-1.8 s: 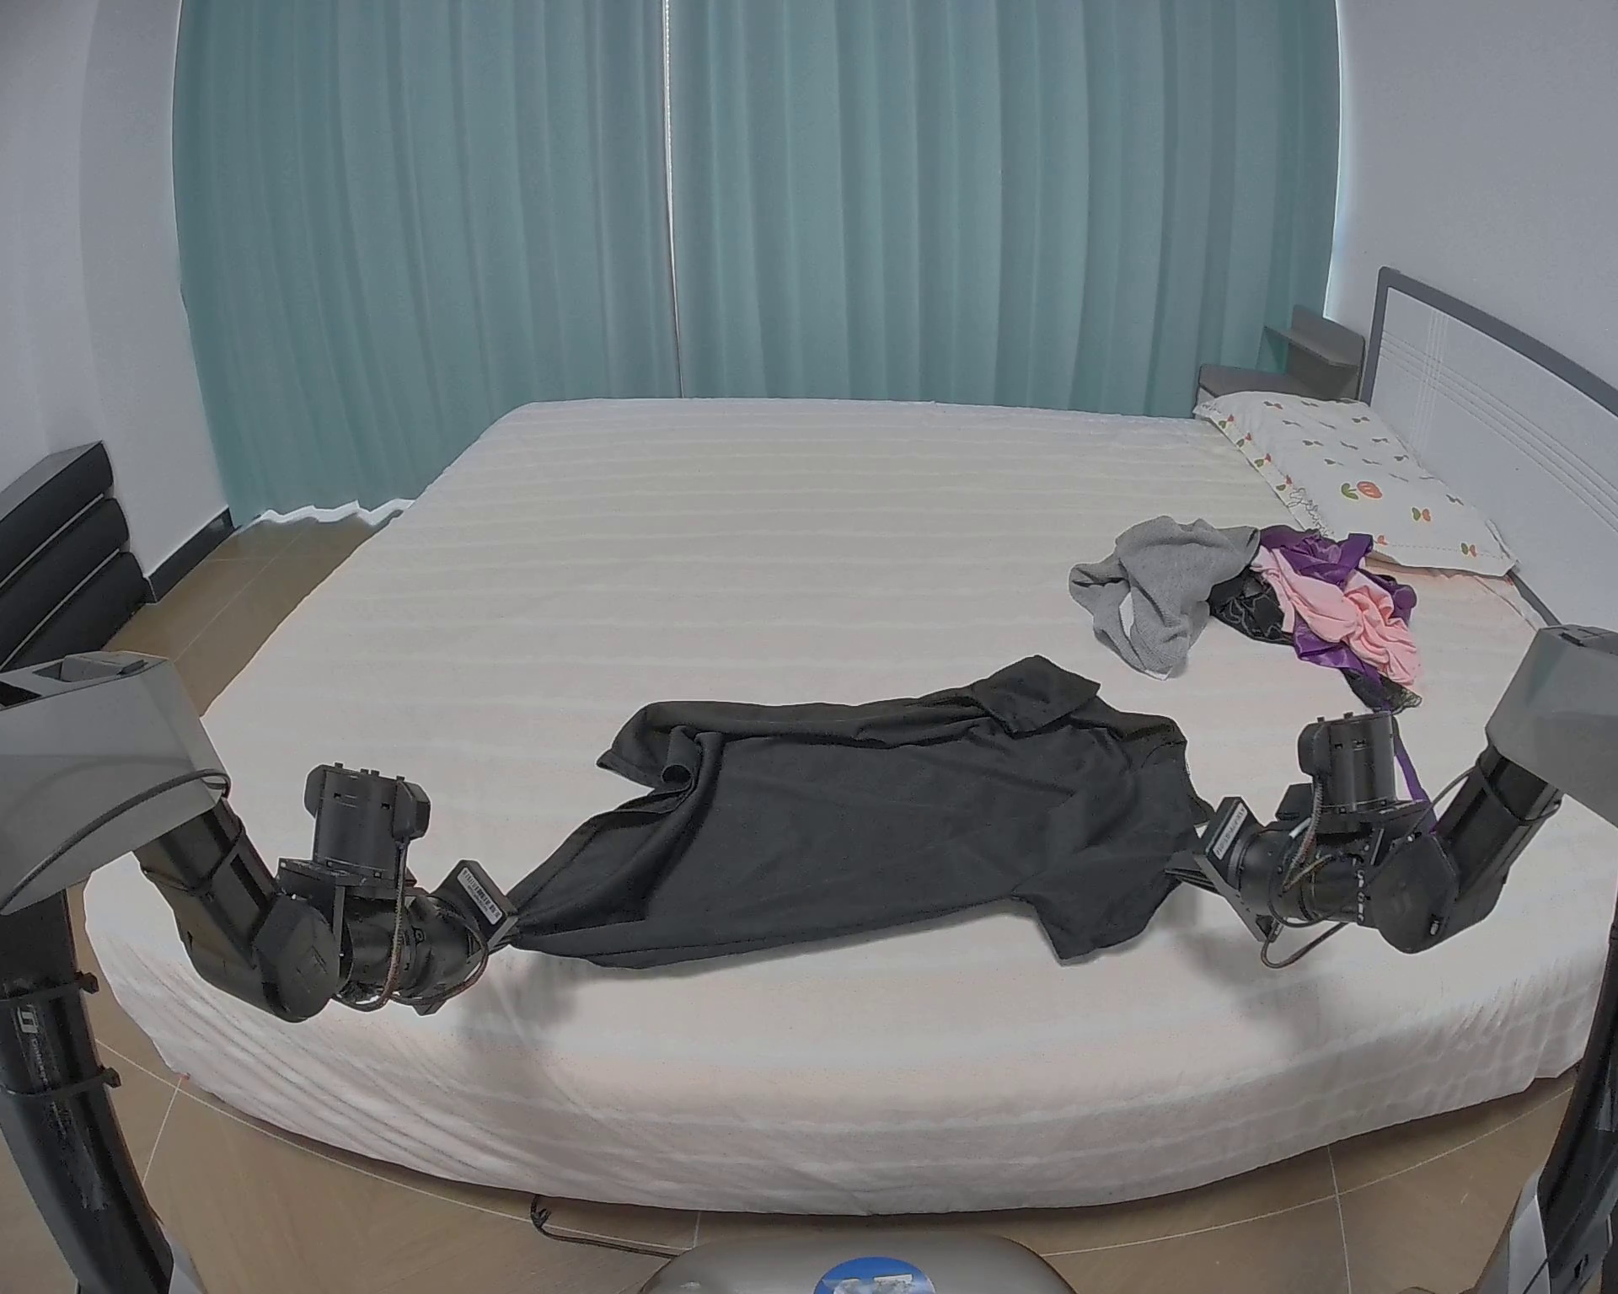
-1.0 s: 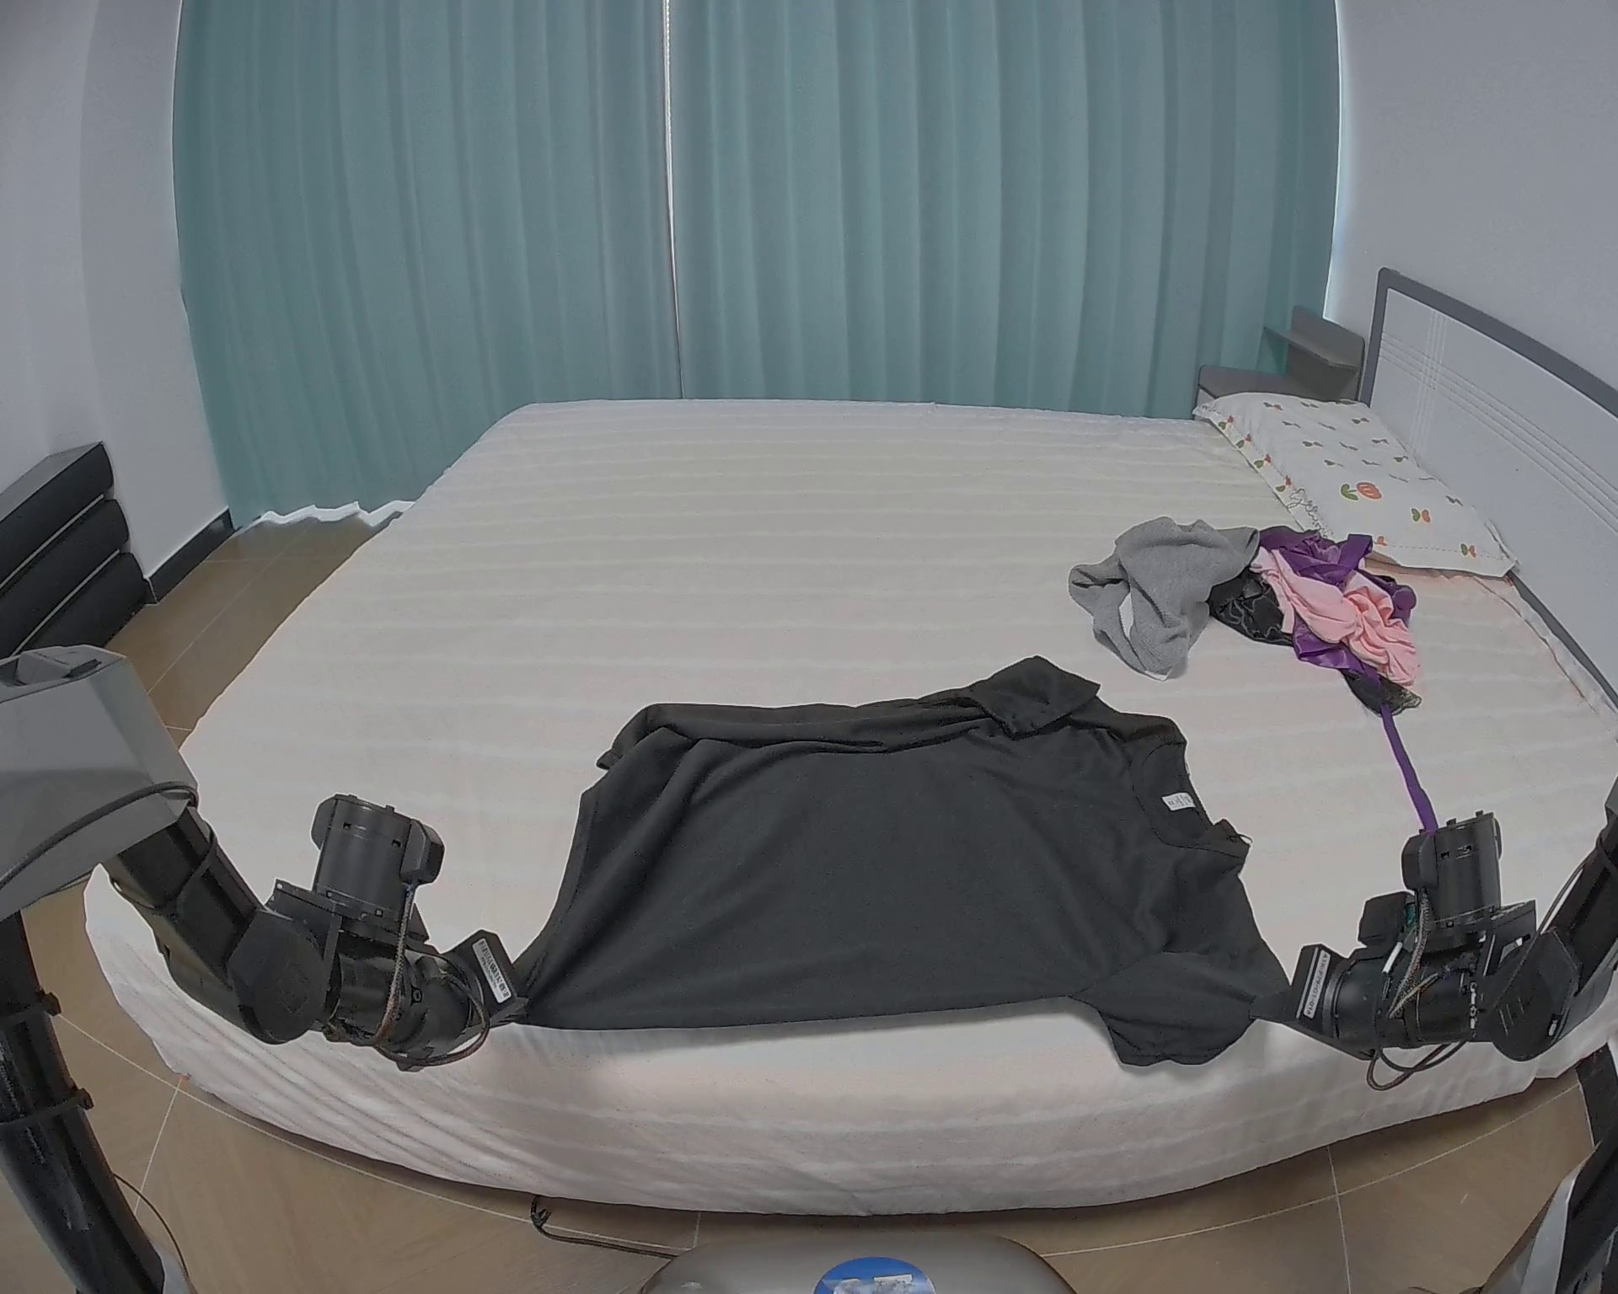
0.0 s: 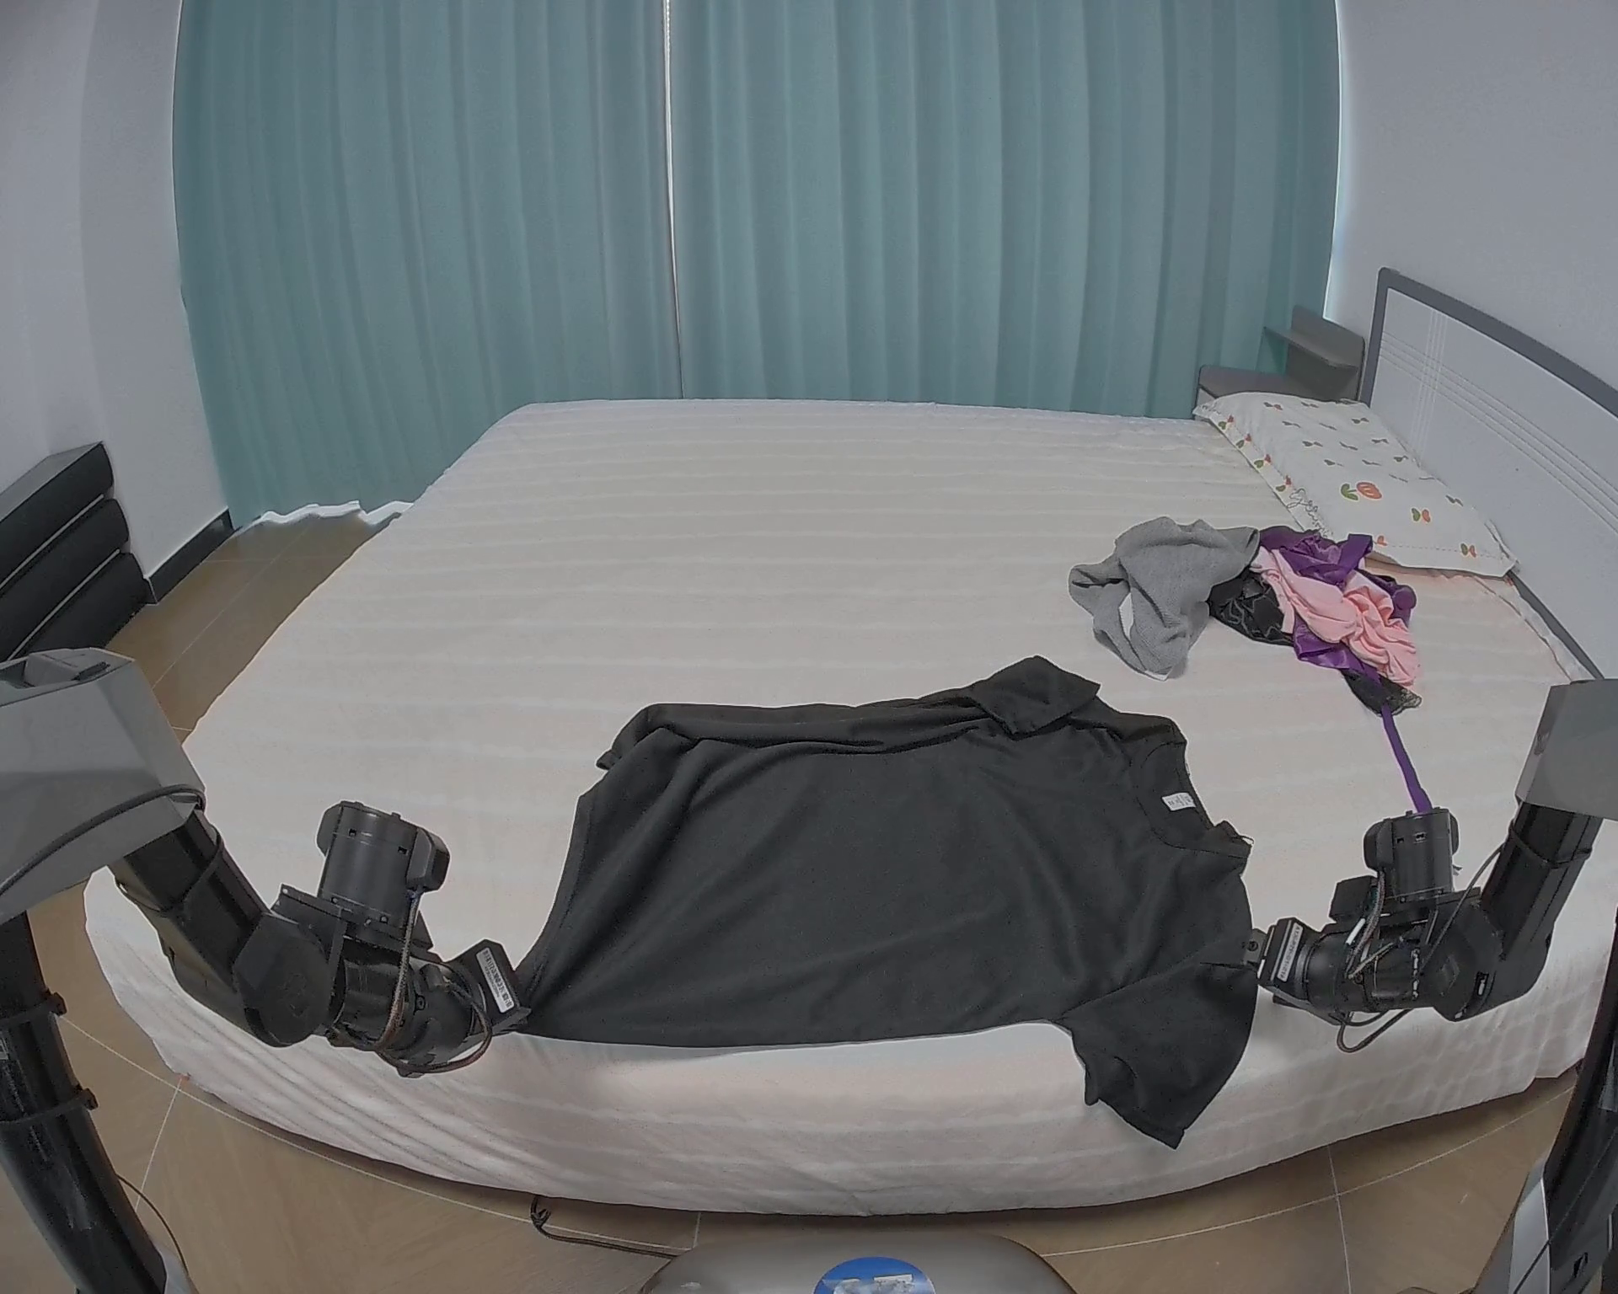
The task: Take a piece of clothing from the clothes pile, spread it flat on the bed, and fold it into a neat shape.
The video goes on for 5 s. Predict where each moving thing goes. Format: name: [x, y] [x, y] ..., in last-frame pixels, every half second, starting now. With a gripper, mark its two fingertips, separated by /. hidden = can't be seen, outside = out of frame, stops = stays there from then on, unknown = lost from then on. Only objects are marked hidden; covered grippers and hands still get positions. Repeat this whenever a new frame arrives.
black T-shirt: [910, 880] [910, 882] [914, 890] [914, 899] [913, 905] [913, 905] [914, 933] [916, 952] [917, 970] [918, 987] [919, 1008]
robot's left gripper: [516, 1026]/[522, 1022] [518, 1030]/[524, 1027] [512, 1048]/[518, 1045] [508, 1073]/[514, 1071] [465, 1076]/[567, 1033] [464, 1033]/[558, 976] [462, 1020]/[555, 960] [471, 1022]/[562, 960] [483, 1023]/[571, 956] [497, 1013]/[577, 934] [497, 1012]/[577, 933]
robot's right gripper: [1206, 962]/[1277, 1000] [1221, 978]/[1234, 984] [1273, 995]/[1277, 997] [1277, 1024]/[1281, 1026] [1232, 994]/[1295, 1033] [1251, 900]/[1300, 963] [1246, 900]/[1295, 962] [1241, 903]/[1291, 964] [1222, 874]/[1272, 938] [1109, 786]/[1172, 850] [1034, 775]/[1107, 833]

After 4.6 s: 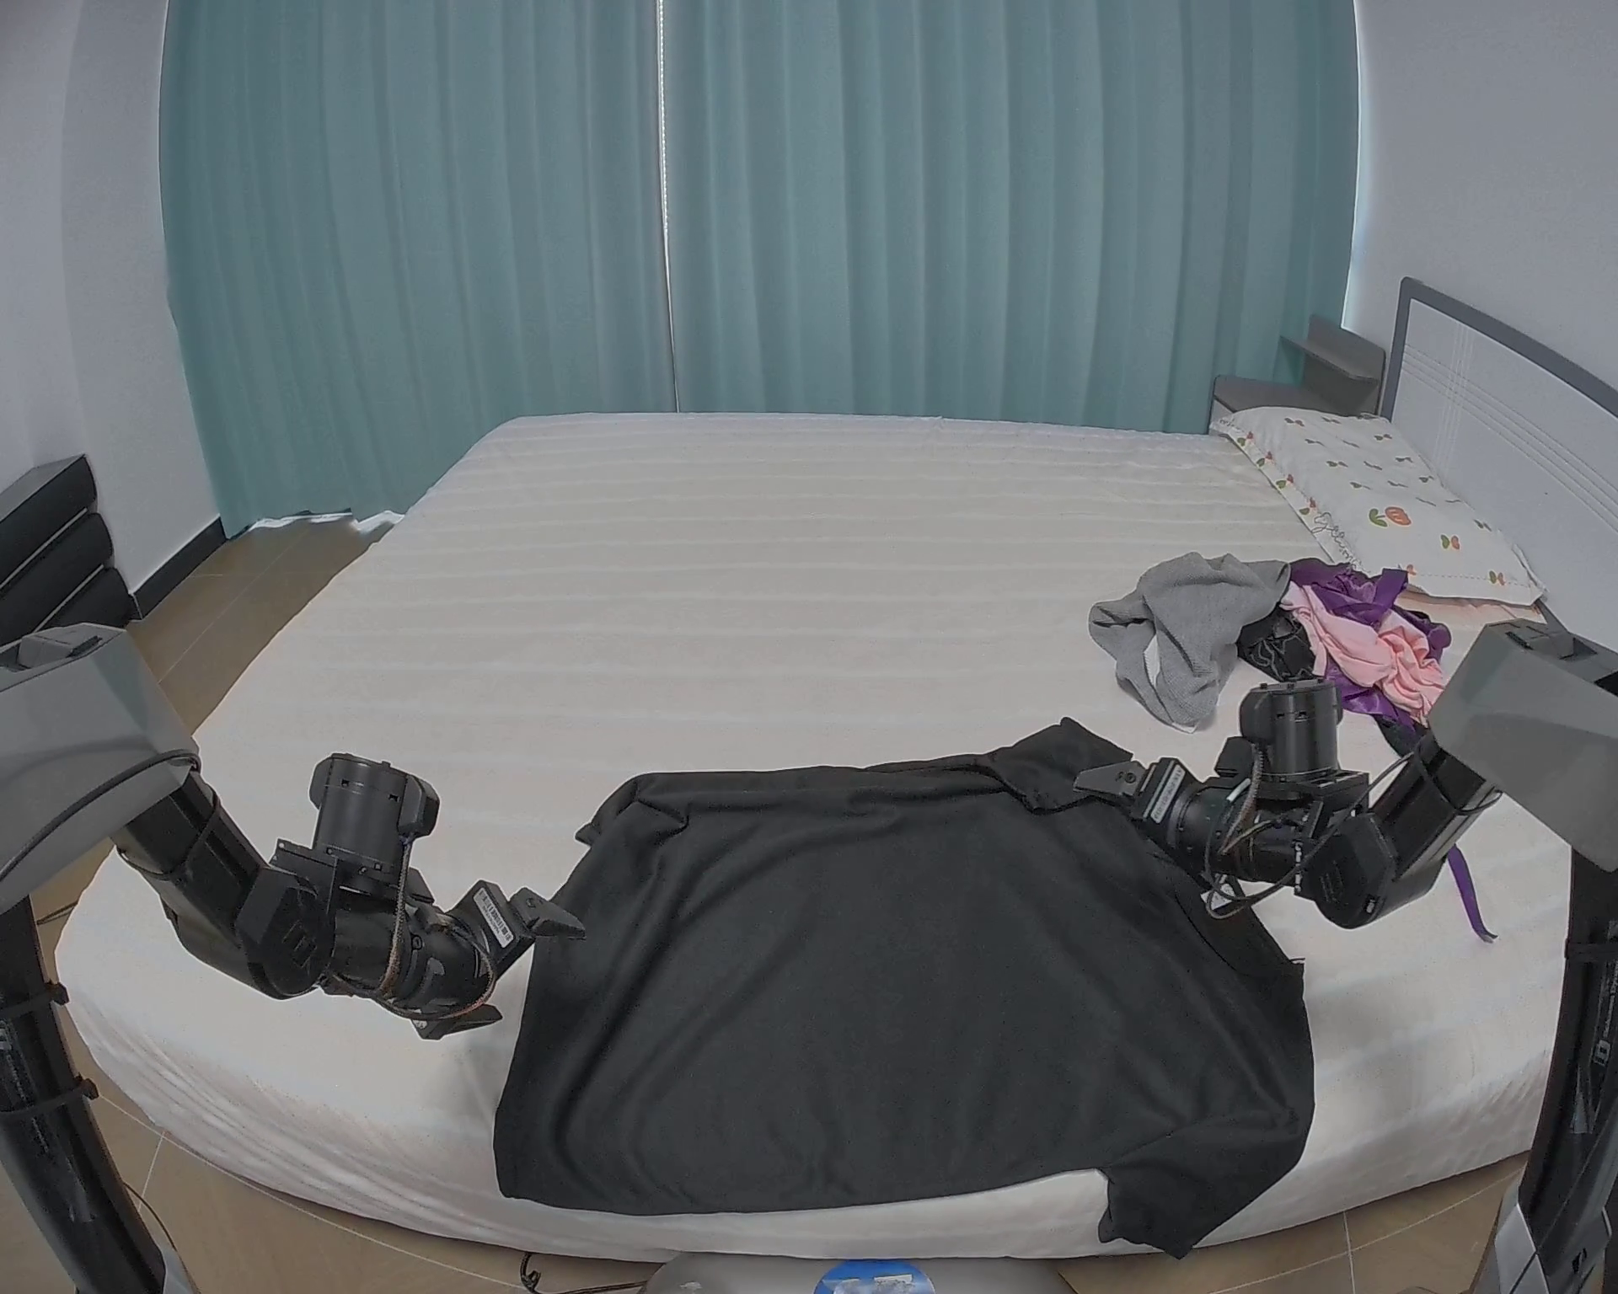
robot's left gripper: [497, 1013]/[577, 934] [497, 1012]/[577, 933] [498, 1011]/[578, 933] [500, 1010]/[579, 931] [500, 1009]/[579, 930] [500, 1012]/[580, 933] [503, 1017]/[582, 938] [504, 1019]/[584, 941] [501, 987]/[578, 907] [517, 874]/[588, 794] [555, 844]/[625, 774]
robot's right gripper: [1085, 787]/[1152, 849] [1027, 772]/[1100, 829] [1014, 768]/[1088, 821] [1045, 623]/[1107, 678] [1097, 677]/[1164, 721] [1125, 746]/[1193, 782] [1139, 770]/[1200, 805] [1162, 805]/[1172, 809] [1220, 820]/[1223, 822] [1245, 830]/[1248, 832] [1245, 839]/[1248, 841]

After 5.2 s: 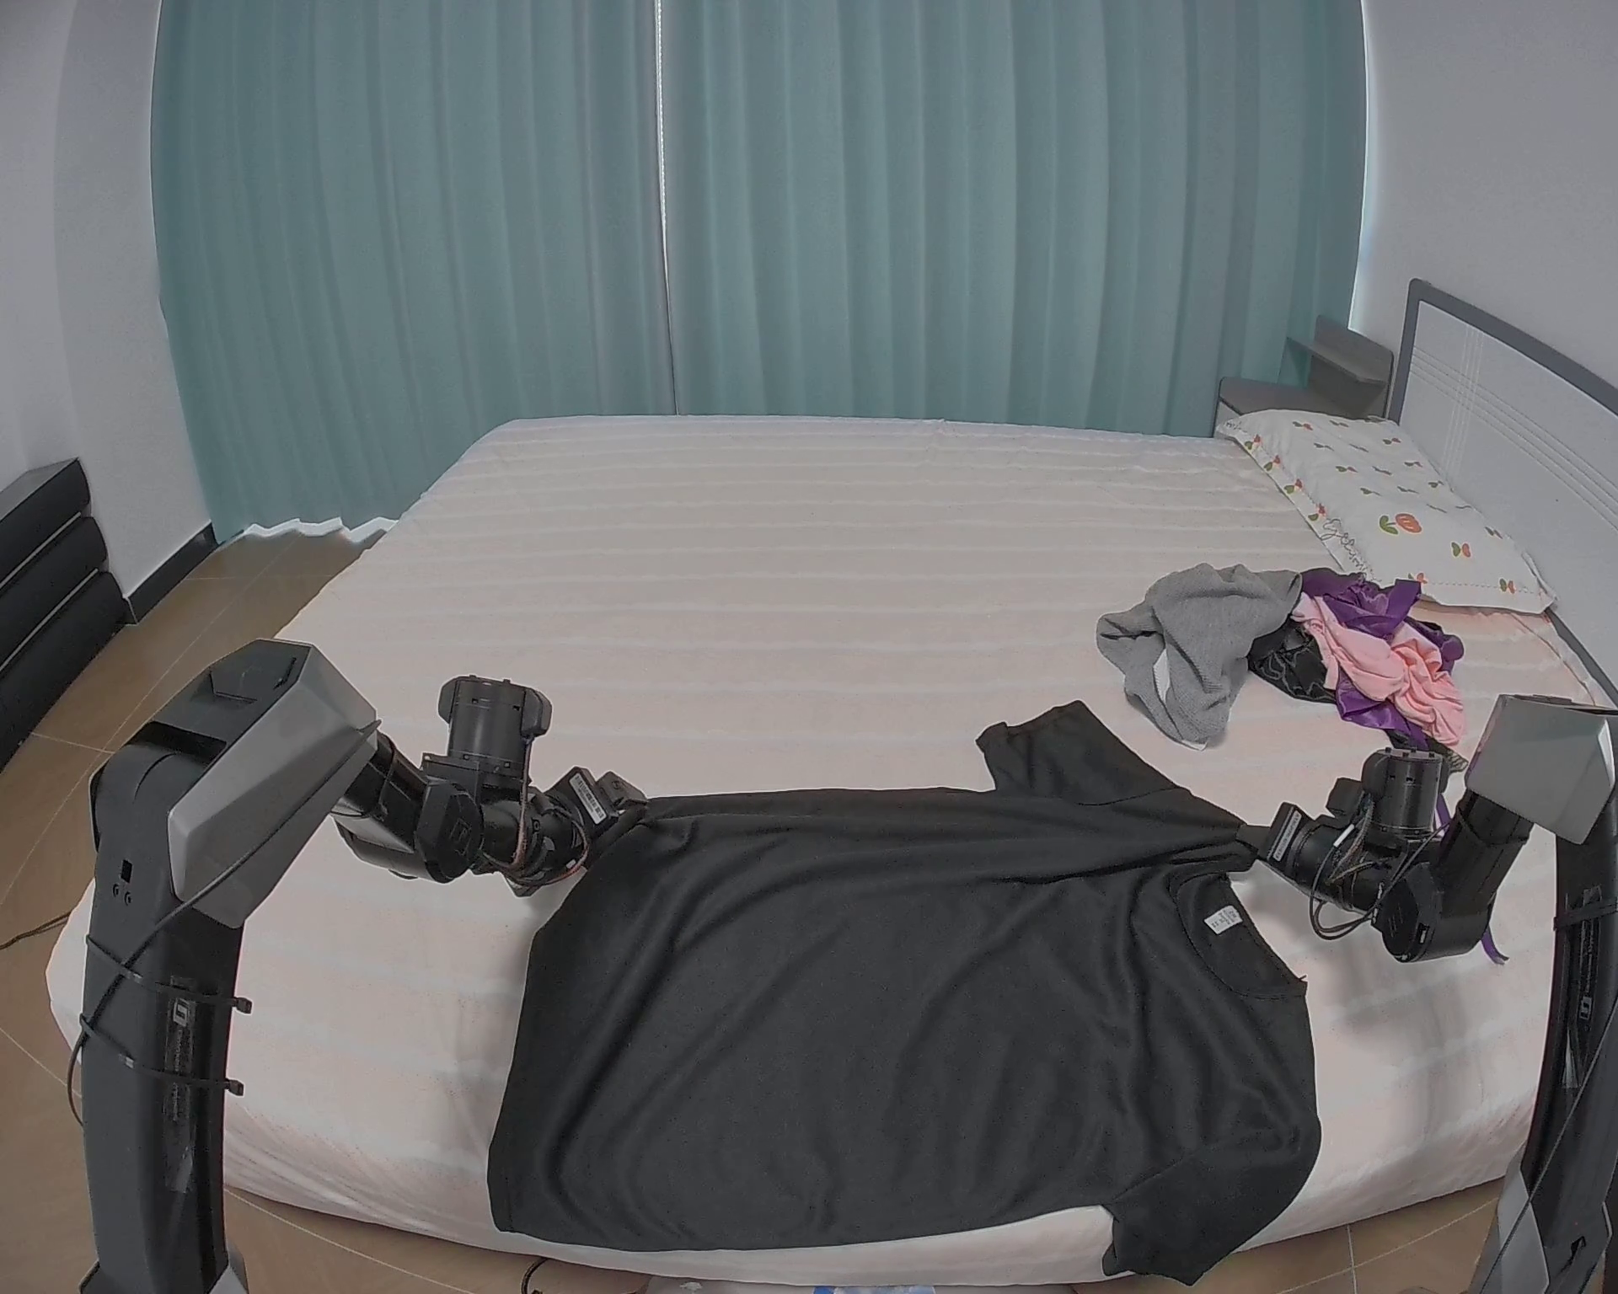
black T-shirt: [925, 1003] [919, 999] [912, 995] [908, 994] [908, 995] [908, 996] [909, 991] [910, 984] [907, 976] [905, 968] [908, 983]
robot's left gripper: [563, 867]/[638, 804] [604, 827]/[610, 821] [567, 742]/[571, 737] [568, 763]/[572, 758] [569, 777]/[573, 772] [568, 787]/[572, 782] [569, 790]/[573, 785] [566, 774]/[570, 770] [562, 733]/[565, 728] [564, 744]/[568, 739] [541, 788]/[597, 719]
robot's right gripper: [1242, 838]/[1245, 840] [1235, 839]/[1238, 841] [1234, 841]/[1237, 843] [1220, 845]/[1229, 851] [1184, 786]/[1240, 827] [1136, 769]/[1191, 818] [1149, 788]/[1152, 791] [1175, 683]/[1178, 687] [1181, 666]/[1184, 670] [1169, 696]/[1173, 699] [1142, 696]/[1196, 743]

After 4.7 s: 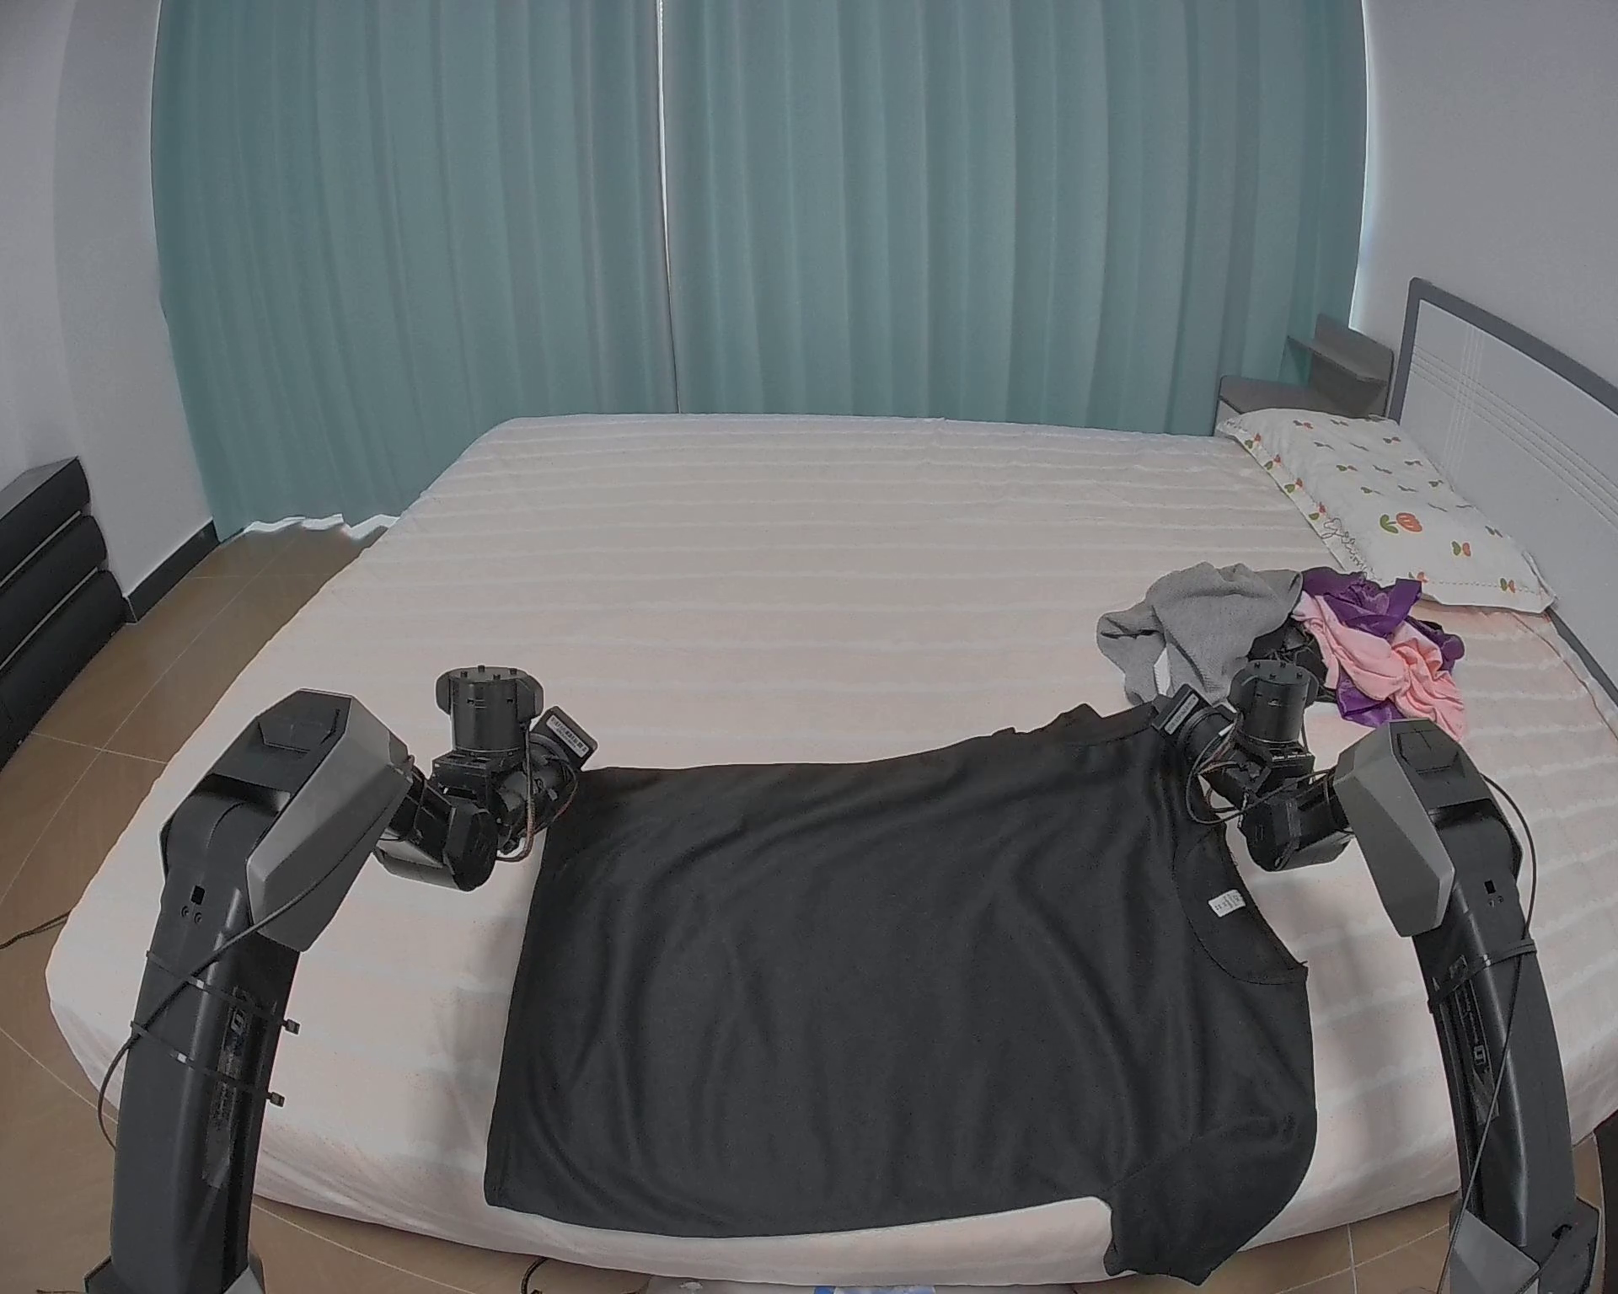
black T-shirt: [908, 983] [908, 983] [908, 983] [908, 983] [908, 940] [906, 916] [894, 902] [875, 884] [859, 869] stops
robot's left gripper: [559, 760]/[576, 739] [536, 797]/[593, 728] [522, 837]/[574, 757] [508, 925]/[565, 840] [513, 944]/[570, 858] [512, 941]/[569, 854] [512, 941]/[569, 855] [508, 950]/[567, 864] [483, 992]/[560, 932] [476, 1023]/[561, 975] [461, 1028]/[553, 994]
robot's right gripper: [1162, 706]/[1171, 715] [1168, 688]/[1220, 737] [1207, 770]/[1258, 824] [1248, 834]/[1294, 897] [1250, 861]/[1292, 926] [1246, 866]/[1289, 931] [1243, 871]/[1286, 935] [1241, 874]/[1284, 939] [1235, 882]/[1279, 945] stops

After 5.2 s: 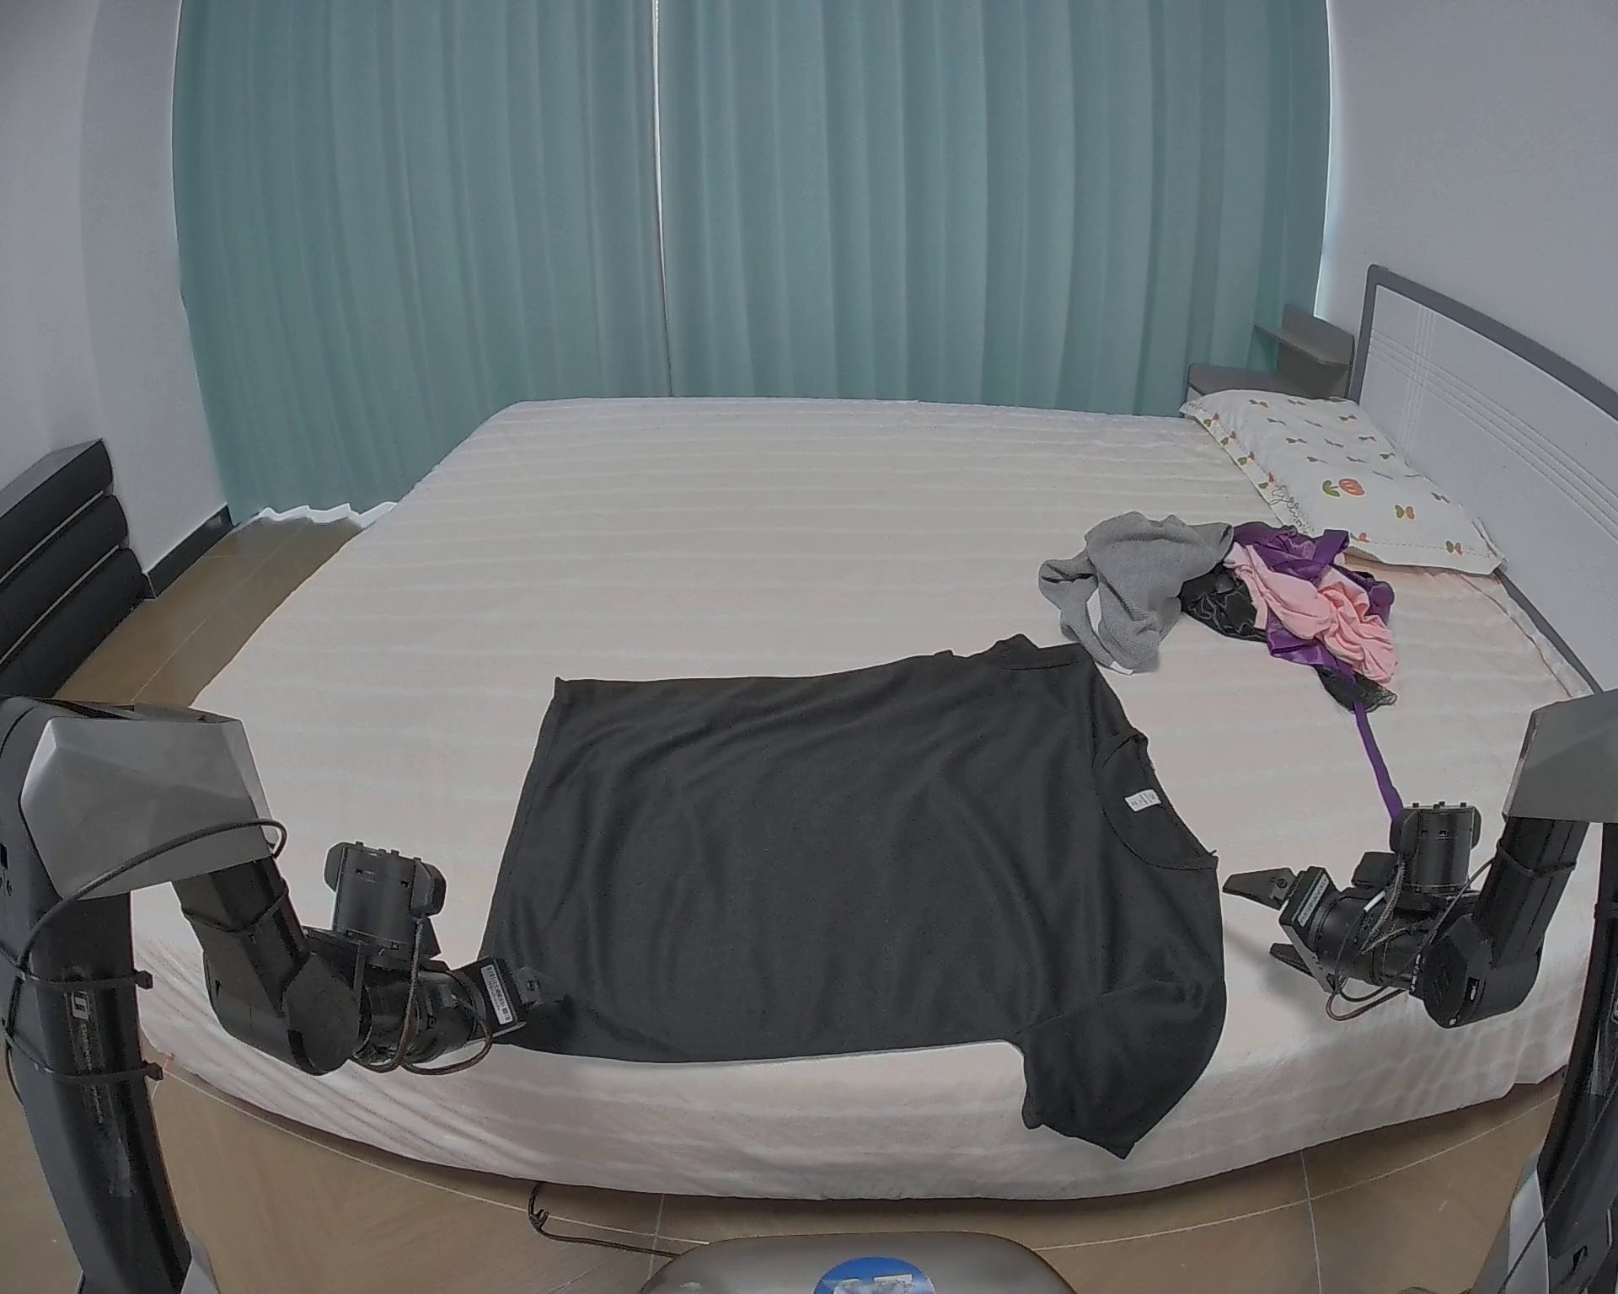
robot's left gripper: [465, 1028]/[558, 994] [496, 1014]/[501, 1012] [487, 1003]/[492, 1001] stops
robot's right gripper: [1227, 889]/[1273, 952] [1225, 892]/[1271, 954] [1211, 901]/[1260, 960] [1183, 890]/[1235, 944] [1213, 901]/[1216, 904] [1229, 860]/[1232, 863] [1222, 833]/[1224, 835] [1200, 831]/[1243, 872] [1194, 916]/[1250, 951] [1160, 971]/[1220, 996] [1177, 986]/[1185, 989]

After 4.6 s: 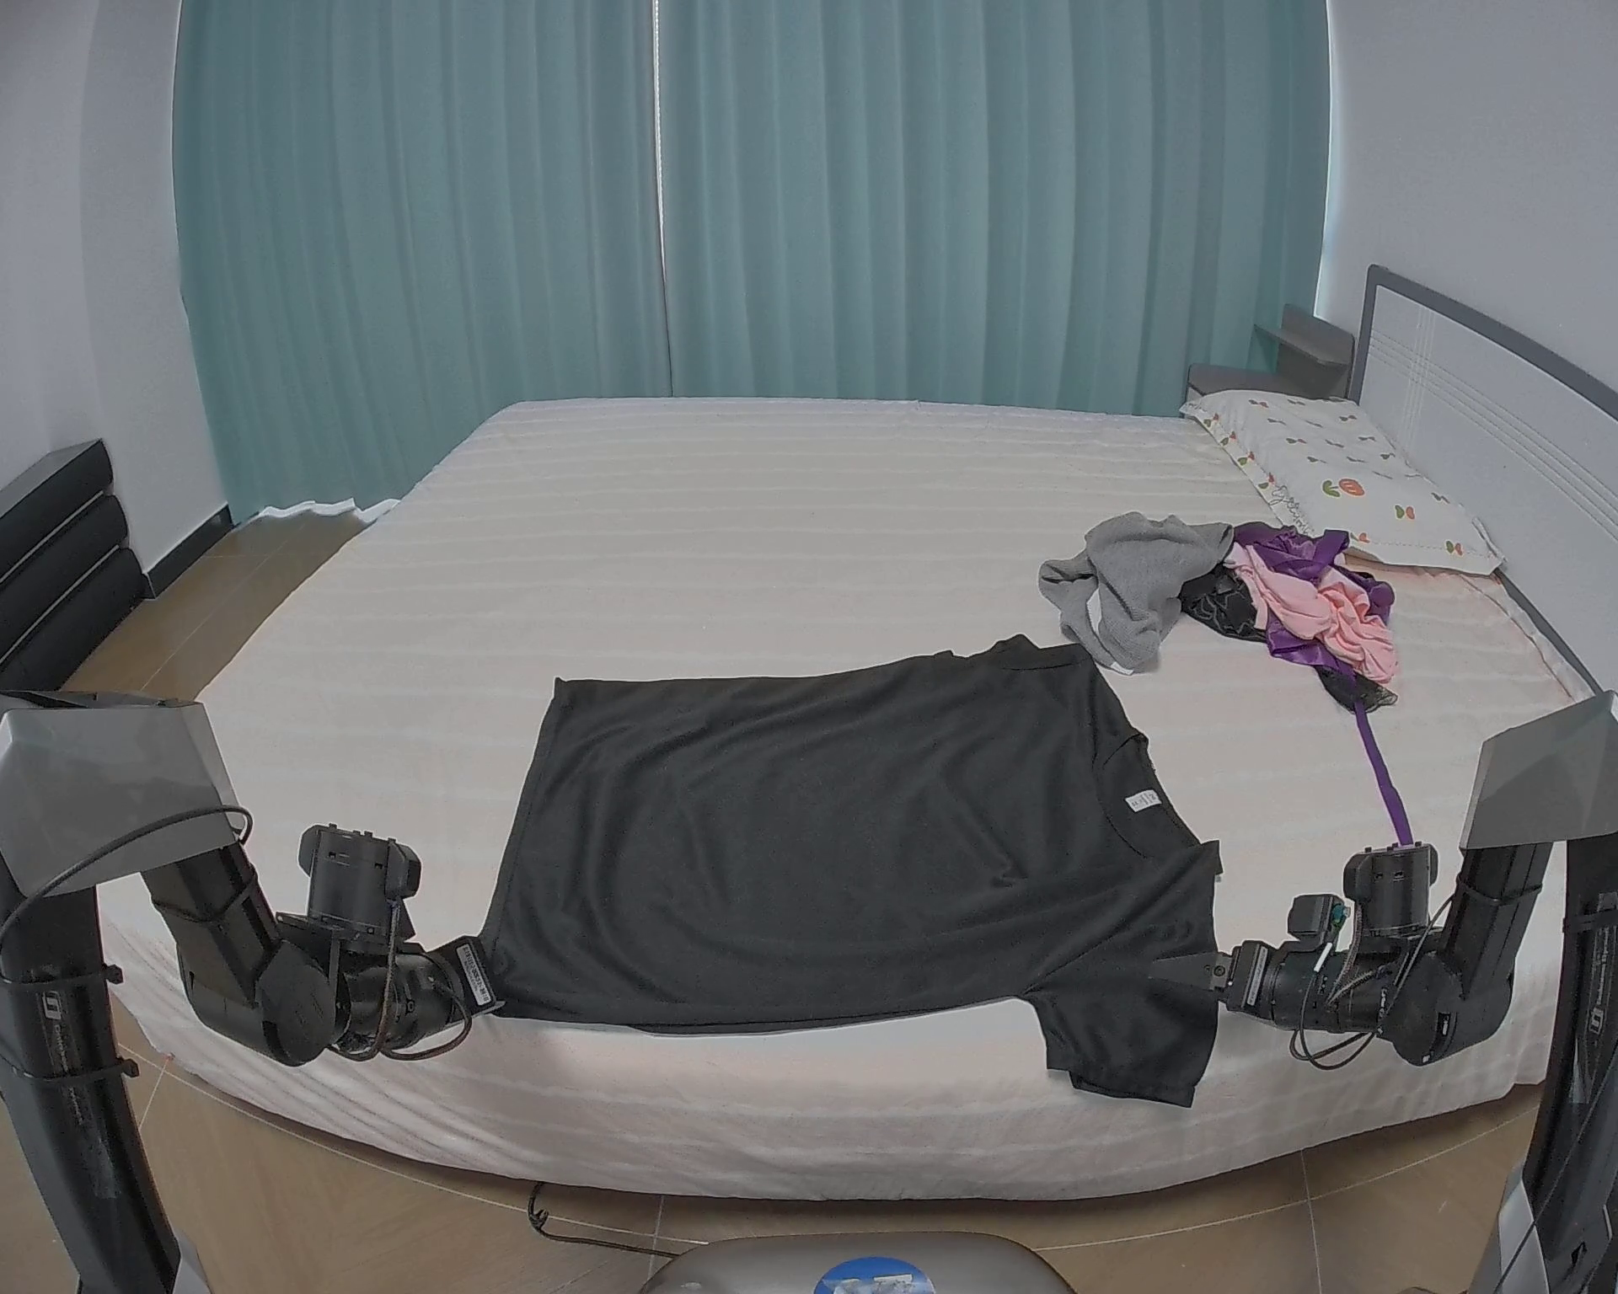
black T-shirt: [862, 852] [862, 853] [862, 854] [863, 859] [866, 870] [868, 886] [870, 909] [873, 928] [875, 939] [875, 925] [875, 887]
robot's left gripper: [481, 994]/[486, 992] [481, 996]/[486, 994] [477, 992]/[482, 990] [456, 1005]/[461, 1002] [450, 1028]/[455, 1026] [441, 1052]/[446, 1050] [432, 1077]/[437, 1075] [424, 1103]/[429, 1103] [417, 1114]/[423, 1114] [419, 1055]/[425, 1054] [434, 948]/[439, 945]
robot's right gripper: [1154, 973]/[1214, 997] [1181, 985]/[1184, 986] [1200, 980]/[1203, 981] [1225, 1012]/[1228, 1013] [1236, 1040]/[1240, 1041] [1250, 1077]/[1253, 1077] [1253, 1115]/[1256, 1115] [1259, 1138]/[1262, 1138] [1262, 1165]/[1266, 1164] [1271, 1108]/[1275, 1107] [1268, 982]/[1271, 982]

